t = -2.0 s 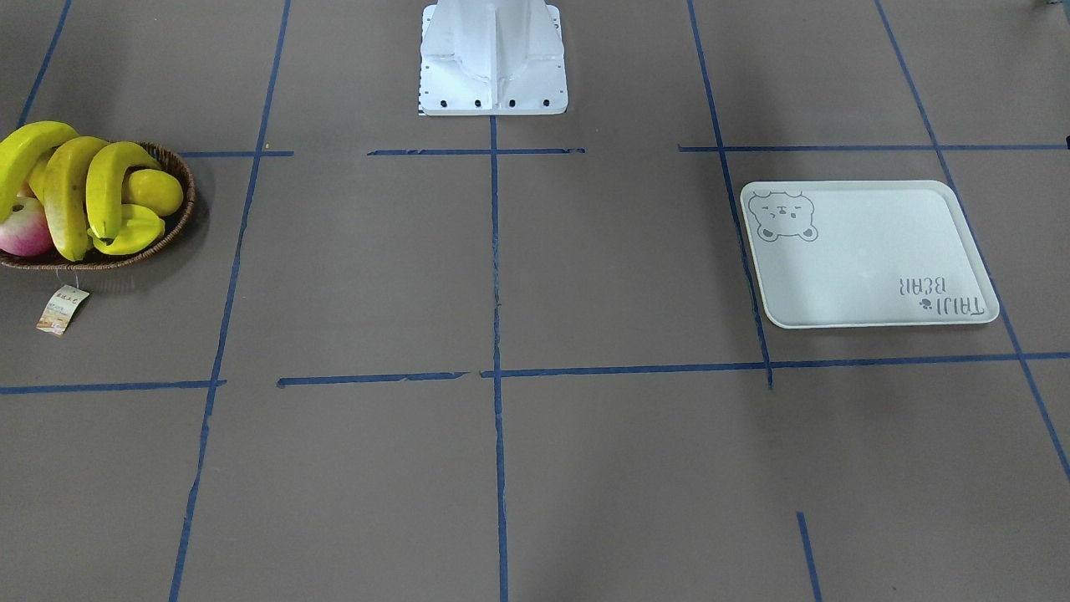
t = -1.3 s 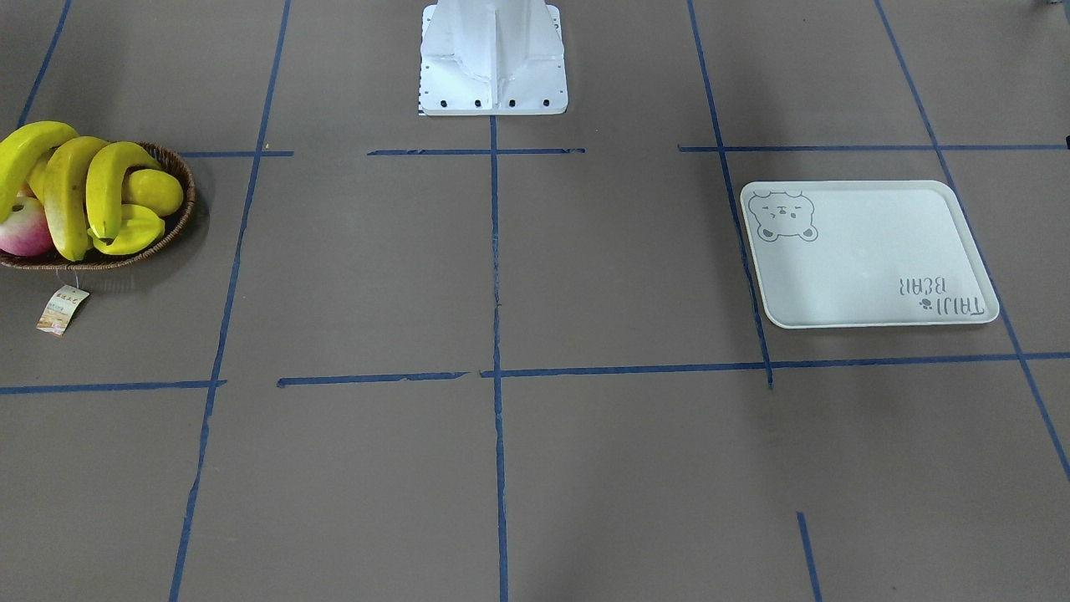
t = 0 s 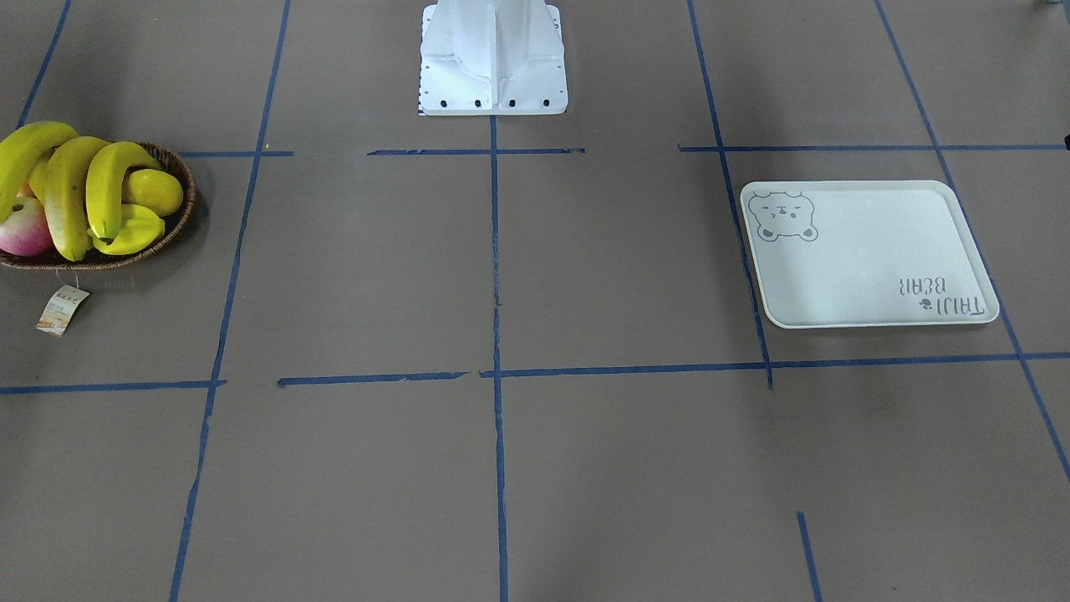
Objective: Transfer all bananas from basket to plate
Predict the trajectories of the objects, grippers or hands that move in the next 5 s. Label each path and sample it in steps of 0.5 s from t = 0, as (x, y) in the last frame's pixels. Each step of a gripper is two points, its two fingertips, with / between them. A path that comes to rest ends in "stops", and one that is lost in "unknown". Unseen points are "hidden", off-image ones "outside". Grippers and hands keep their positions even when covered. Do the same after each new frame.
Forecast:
thick yellow banana: (22, 157) (22, 157) (22, 157) (19, 161) (15, 166) (15, 166) (15, 166) (18, 171) (18, 165) (12, 143) (19, 126)
dark-tipped yellow banana: (109, 182) (109, 182) (109, 182) (114, 182) (124, 182) (188, 185) (242, 176) stops
robot's left gripper: outside/(1068, 146) outside/(1068, 146) outside/(1068, 146) outside/(1068, 146) outside/(1067, 146) outside/(1067, 146) outside/(1068, 146) outside/(1068, 146) outside/(1068, 146) outside/(1068, 146) outside
robot's right gripper: outside outside (17, 137)/outside (41, 152)/outside (64, 153)/(5, 147) (62, 151)/(11, 146) (60, 149)/(18, 145) (64, 148)/(27, 145) (58, 145)/(33, 143) (37, 122)/(14, 123) (45, 130)/(23, 135)

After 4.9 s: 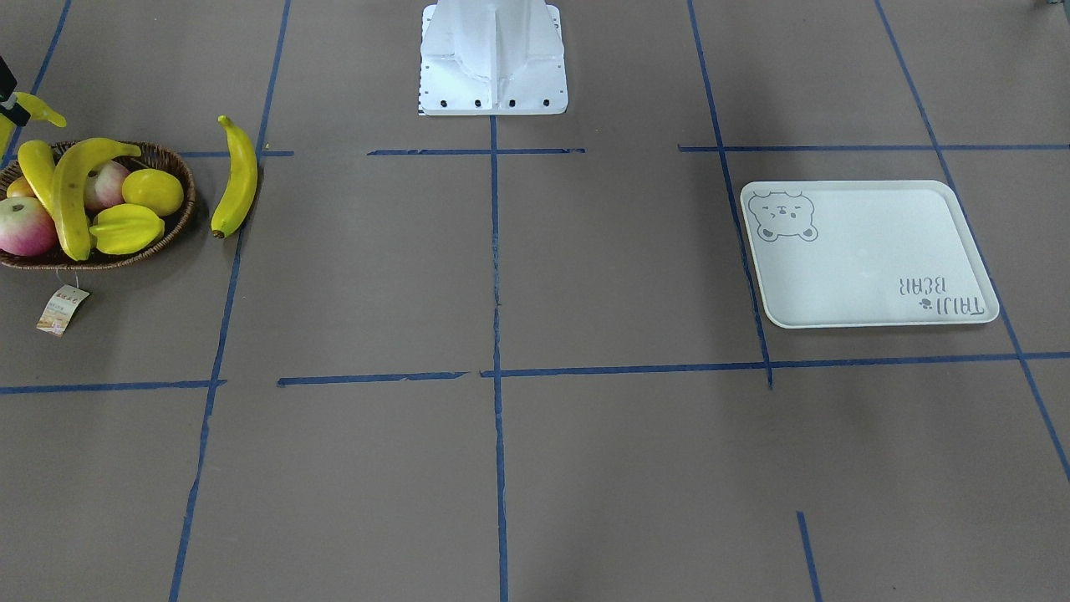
thick yellow banana: (7, 124) (96, 142) (186, 161) (275, 175) (359, 173) (444, 171) (480, 172) (482, 171) (486, 172) (510, 184) (535, 197)
robot's left gripper: outside outside/(1011, 195) (930, 235)/(875, 213) (709, 214)/(660, 184) (588, 193)/(536, 163) (561, 185)/(507, 161) (531, 175)/(477, 153) (508, 174)/(456, 154) (494, 174)/(456, 162) (485, 177)/(464, 170) (491, 181)/(470, 174)
robot's right gripper: (39, 129)/(16, 133) (114, 135)/(95, 140) (244, 146)/(227, 152) (374, 145)/(358, 153) (458, 133)/(441, 143) (491, 134)/(474, 144) (507, 133)/(489, 144) (508, 131)/(491, 143) (511, 129)/(494, 140) (511, 128)/(494, 139) (512, 116)/(469, 144)

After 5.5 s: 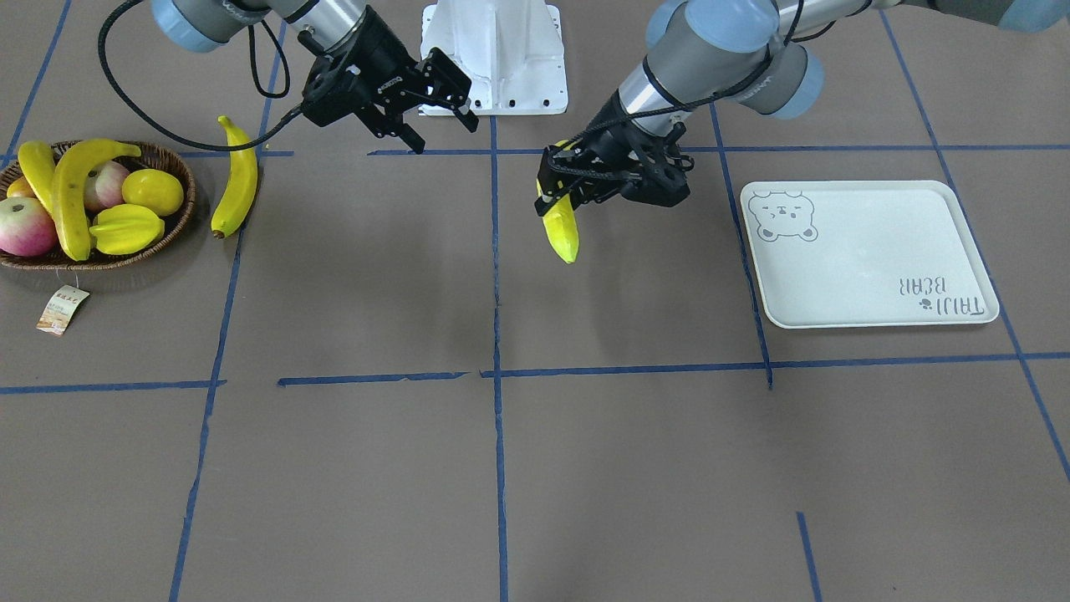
thick yellow banana: (558, 209) (653, 218) (792, 211) (879, 227) (943, 251) (949, 253) stops
robot's left gripper: (553, 214)/(533, 211) (663, 233)/(643, 237) (800, 225)/(781, 234) (889, 233)/(871, 242) (946, 265)/(932, 273) (962, 264)/(948, 272) (972, 252)/(939, 266) (977, 241)/(942, 251) (971, 245)/(936, 252) stops
robot's right gripper: (477, 127)/(428, 148) (395, 158)/(339, 162) (304, 168)/(238, 170) (164, 175)/(91, 183) (134, 173)/(60, 183) (135, 173)/(61, 183) (139, 172)/(66, 180) (201, 167)/(132, 168) (266, 165)/(204, 159) (261, 151)/(202, 148) (268, 146)/(213, 143)

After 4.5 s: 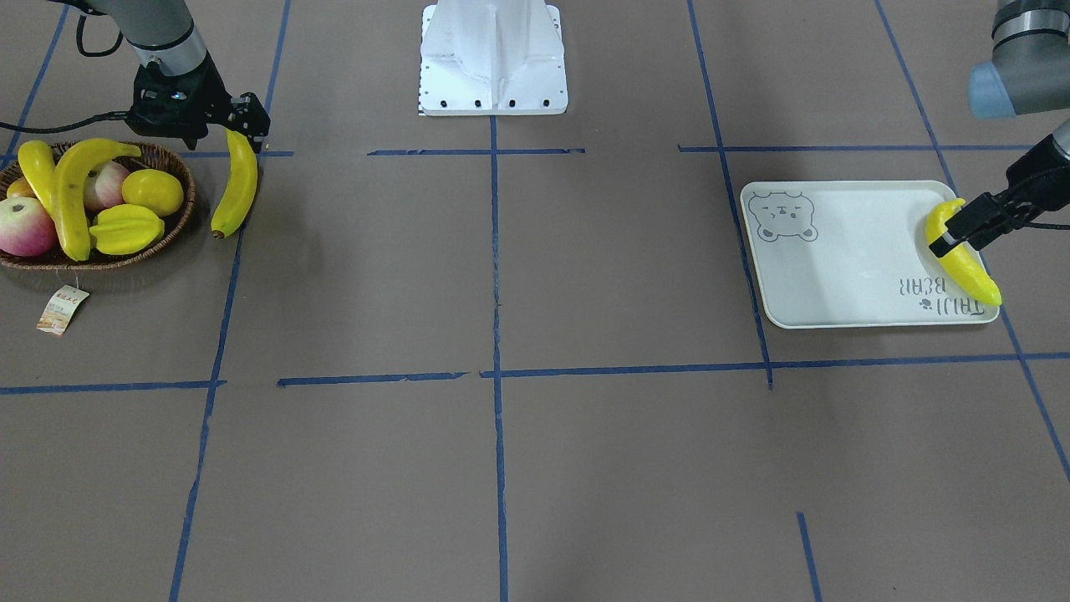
dark-tipped yellow banana: (239, 177) (237, 179) (236, 181) (234, 182) (239, 180) (297, 172) (353, 164) (390, 168) (430, 171) (473, 174) (478, 174)
robot's left gripper: (970, 248)/(934, 254) (969, 249)/(933, 255) (969, 248)/(933, 254) (969, 248)/(933, 254) (969, 248)/(933, 254) (953, 252)/(916, 254) (841, 275)/(798, 263) (686, 253)/(640, 235) (548, 236)/(497, 210) (506, 224)/(454, 193) (495, 215)/(449, 186)
robot's right gripper: (261, 151)/(202, 148) (268, 146)/(214, 144) (273, 155)/(229, 153) (270, 159)/(240, 158) (271, 158)/(247, 157) (298, 147)/(276, 148) (380, 133)/(359, 138) (430, 136)/(412, 145) (479, 142)/(460, 152) (495, 137)/(477, 148) (500, 134)/(482, 146)

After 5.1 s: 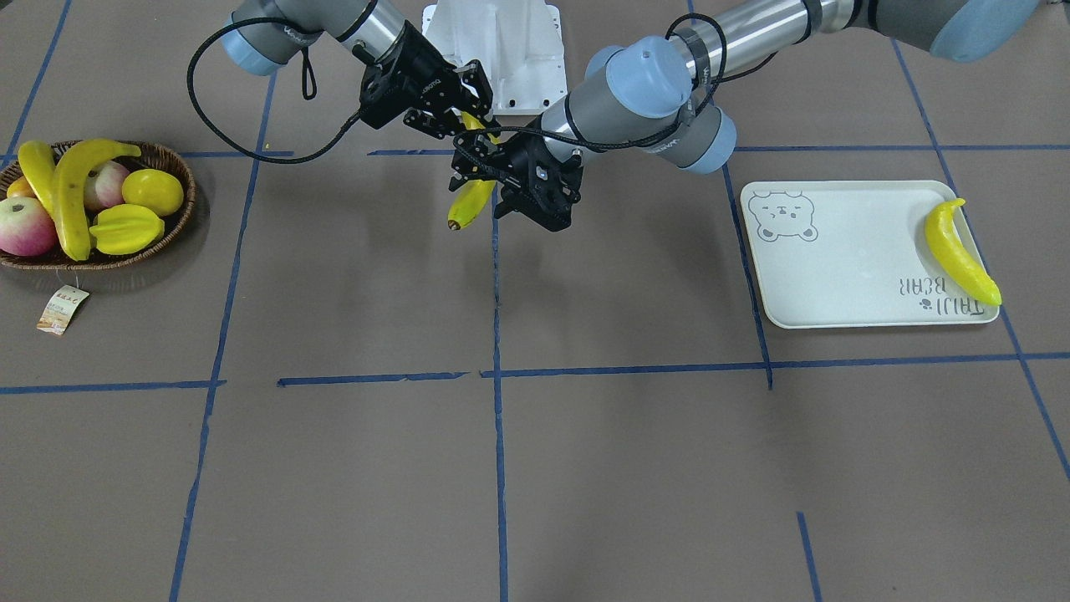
dark-tipped yellow banana: (478, 174) (479, 175) (481, 176) (506, 186) (532, 196) (580, 195) (652, 184) (754, 187) (863, 193) (898, 210) (917, 230)
robot's left gripper: (494, 214)/(449, 186) (484, 210)/(452, 190) (476, 206)/(458, 195) (488, 211)/(470, 200) (534, 232)/(516, 223) (607, 262)/(590, 256) (662, 231)/(642, 227) (771, 189)/(747, 187) (887, 215)/(862, 212) (924, 257)/(902, 254) (941, 273)/(920, 270)
robot's right gripper: (501, 134)/(482, 145) (501, 134)/(483, 145) (501, 133)/(483, 145) (504, 128)/(469, 150) (493, 136)/(447, 161) (446, 161)/(392, 171) (390, 176)/(333, 175) (345, 168)/(282, 164) (294, 157)/(224, 155) (284, 155)/(213, 154) (284, 154)/(214, 153)

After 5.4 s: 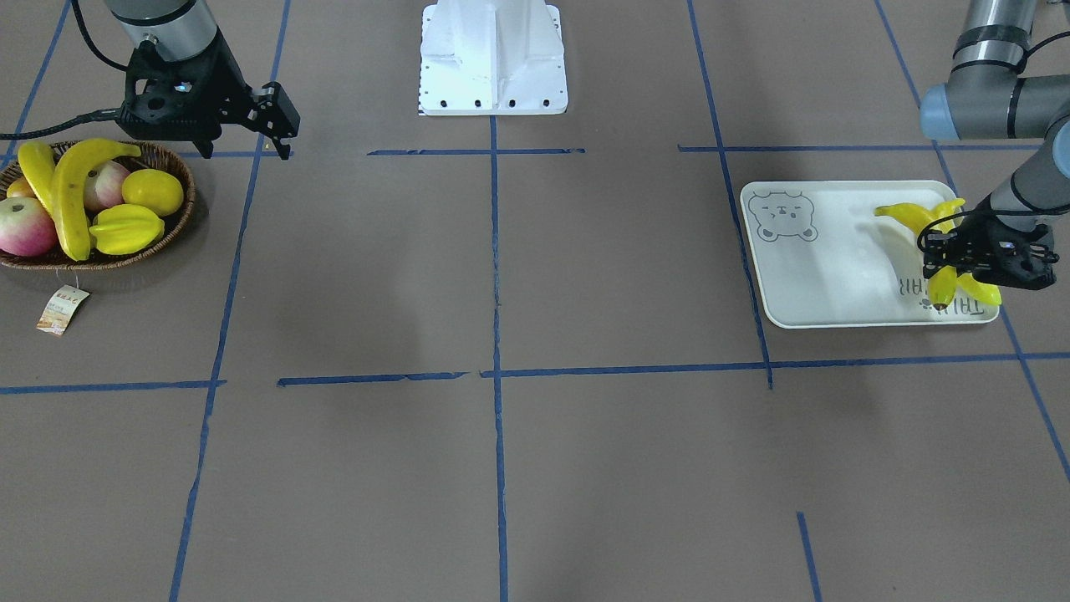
robot's left gripper: (945, 277)/(925, 275) (962, 277)/(918, 270) (976, 264)/(923, 251) stops
robot's right gripper: (284, 154)/(214, 154) (285, 151)/(214, 151) (263, 140)/(193, 139) (189, 121)/(117, 120) (139, 143)/(76, 146) (117, 146)/(66, 148) (105, 156)/(56, 152) (118, 162)/(68, 156) (125, 166)/(77, 161) (124, 172)/(99, 170) (128, 163)/(107, 163)

